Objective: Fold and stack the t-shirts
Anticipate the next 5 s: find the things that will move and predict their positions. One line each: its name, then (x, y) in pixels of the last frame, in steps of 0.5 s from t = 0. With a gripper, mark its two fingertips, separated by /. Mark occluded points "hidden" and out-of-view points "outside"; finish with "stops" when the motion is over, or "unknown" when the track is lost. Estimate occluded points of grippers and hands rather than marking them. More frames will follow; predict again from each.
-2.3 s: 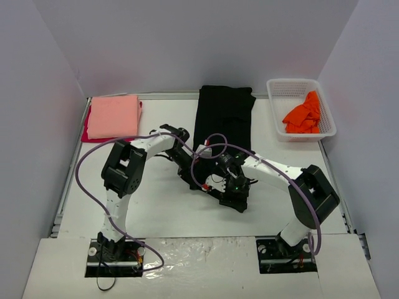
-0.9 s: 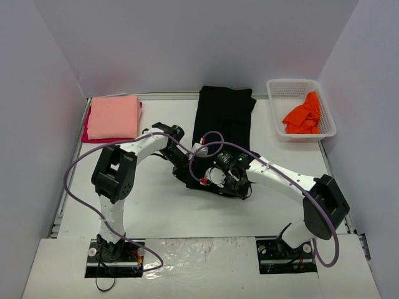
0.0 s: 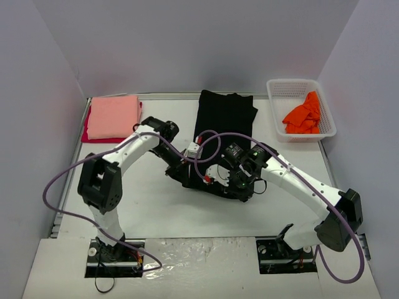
black t-shirt: (221, 143) (221, 138) (221, 138) (222, 136) (222, 134) stops
left gripper: (178, 178)/(181, 176) (183, 165)/(185, 163) (187, 149)/(190, 147) (191, 135)/(193, 133) (194, 127)/(196, 125) (194, 126)/(197, 124) (192, 129)/(198, 126) (186, 141)/(197, 134) (182, 168)/(194, 160) (184, 175)/(196, 165) (185, 171)/(195, 164)
right gripper: (238, 196)/(241, 197) (239, 175)/(242, 176) (242, 160)/(245, 161) (244, 143)/(247, 144) (245, 135)/(248, 137) (246, 133)/(249, 134) (244, 131)/(250, 135) (241, 130)/(254, 141) (239, 148)/(253, 160) (234, 155)/(248, 167) (235, 155)/(248, 167)

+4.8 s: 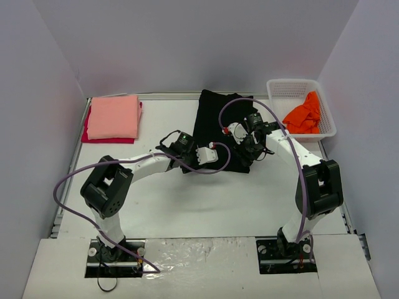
black t-shirt: (223, 132) (223, 132) (222, 133) (221, 133) (219, 134) (219, 134) (218, 134) (218, 134) (218, 133) (213, 143) (208, 155)
left gripper: (184, 173)/(196, 164) (185, 170)/(193, 164) (186, 166)/(191, 162) (186, 163)/(189, 161) (186, 165)/(189, 163) (186, 166)/(189, 164) (186, 167)/(190, 165) (186, 168)/(190, 166) (186, 167)/(189, 165) (179, 170)/(182, 168) (172, 175)/(175, 173)
right gripper: (234, 155)/(248, 167) (235, 156)/(249, 168) (241, 154)/(255, 168) (248, 151)/(262, 168) (235, 164)/(249, 179) (229, 170)/(243, 184) (229, 171)/(242, 183) (233, 175)/(242, 181) (240, 172)/(244, 175) (243, 172)/(245, 174) (243, 170)/(246, 173)

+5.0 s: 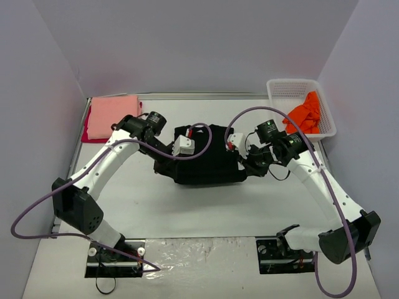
left gripper: (172, 176)/(175, 174) (172, 166)/(174, 164) (173, 145)/(176, 143) (174, 134)/(177, 131) (173, 134)/(185, 122) (153, 139)/(166, 117) (138, 155)/(146, 129) (126, 158)/(125, 129) (134, 154)/(127, 127) (142, 150)/(128, 125) (150, 146)/(130, 123)
right gripper: (244, 171)/(246, 174) (240, 156)/(243, 159) (239, 139)/(241, 141) (235, 130)/(238, 133) (224, 119)/(235, 131) (201, 131)/(219, 143) (169, 171)/(192, 176) (159, 186)/(184, 187) (164, 181)/(182, 182) (168, 176)/(179, 178) (173, 172)/(177, 173)

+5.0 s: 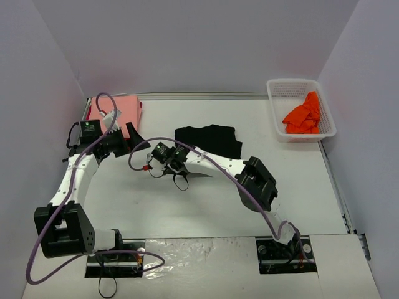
black t-shirt: (207, 151) (207, 151) (207, 151) (208, 150) (208, 149) (210, 149) (211, 148) (214, 148) (217, 150) (218, 153) (212, 154)
left gripper: (150, 146)/(130, 123) (155, 146)/(139, 126) (167, 149)/(158, 129) (172, 147)/(162, 128) (177, 146)/(169, 129) (182, 144)/(175, 126) (187, 142)/(180, 124) (189, 141)/(182, 126) (192, 144)/(189, 134) (195, 151)/(195, 146) (190, 153)/(191, 150)
right gripper: (173, 172)/(177, 173) (173, 169)/(178, 171) (173, 169)/(178, 170) (175, 165)/(179, 166) (176, 163)/(181, 165) (178, 162)/(183, 163) (181, 160)/(185, 161) (182, 160)/(189, 162) (179, 166)/(197, 169) (198, 161)/(223, 168) (223, 167)/(248, 179)

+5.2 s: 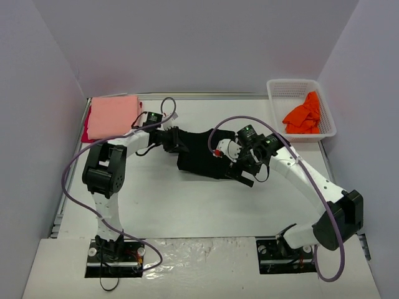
black t-shirt: (208, 153) (184, 142) (164, 130) (157, 121) (147, 114) (141, 110) (138, 106) (133, 104) (123, 106) (116, 108) (114, 116)
left gripper: (187, 152)/(188, 149) (166, 133)/(169, 131) (149, 118)/(153, 118) (147, 107)/(150, 107) (135, 103)/(139, 102) (131, 100)/(134, 99) (128, 96)/(132, 95) (122, 95)/(126, 94) (106, 99)/(109, 99) (94, 101)/(100, 100) (87, 103)/(99, 101)
right gripper: (227, 174)/(252, 186) (222, 168)/(243, 183) (223, 170)/(244, 185) (224, 170)/(244, 184) (224, 170)/(244, 184) (224, 169)/(245, 183) (224, 169)/(245, 183) (224, 169)/(245, 183) (224, 169)/(245, 183) (226, 167)/(247, 182) (229, 165)/(249, 181)

